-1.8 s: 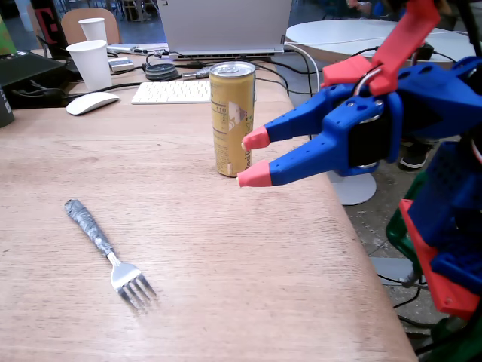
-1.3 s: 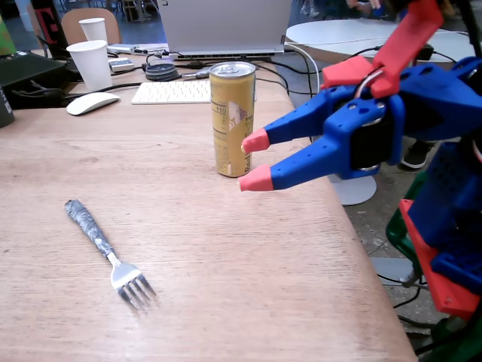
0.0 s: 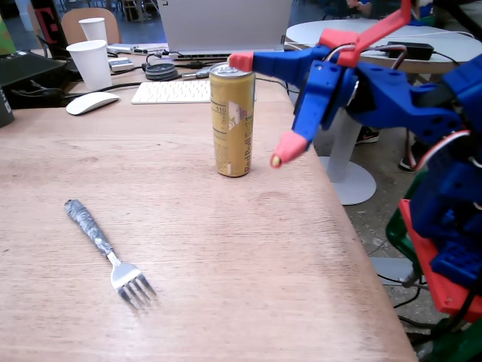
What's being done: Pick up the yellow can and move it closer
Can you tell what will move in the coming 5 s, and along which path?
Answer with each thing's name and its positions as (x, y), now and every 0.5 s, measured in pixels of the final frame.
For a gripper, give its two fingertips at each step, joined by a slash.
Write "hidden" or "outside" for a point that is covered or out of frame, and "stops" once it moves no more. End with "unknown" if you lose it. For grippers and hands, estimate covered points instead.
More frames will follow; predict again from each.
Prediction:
yellow Red Bull can: (233, 119) (233, 119) (233, 119) (232, 119) (232, 119) (232, 119) (232, 119) (230, 119) (228, 119) (221, 118) (210, 115)
gripper: (224, 94)/(246, 76) (267, 87)/(307, 80) (267, 118)/(307, 108) (241, 108)/(281, 100) (223, 123)/(261, 111) (211, 119)/(249, 108) (209, 117)/(248, 106) (202, 116)/(219, 111) (201, 116)/(217, 111) (201, 116)/(216, 112) (184, 100)/(198, 96)

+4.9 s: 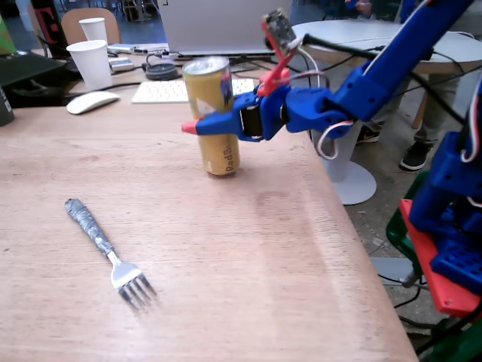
yellow Red Bull can: (213, 116) (195, 111) (204, 113) (241, 110) (258, 120) (265, 136) (271, 153) stops
gripper: (195, 110)/(209, 106) (175, 89)/(189, 85) (169, 108)/(181, 101) (204, 89)/(213, 82) (235, 128)/(241, 118) (236, 139)/(242, 134) (245, 163)/(252, 155) stops

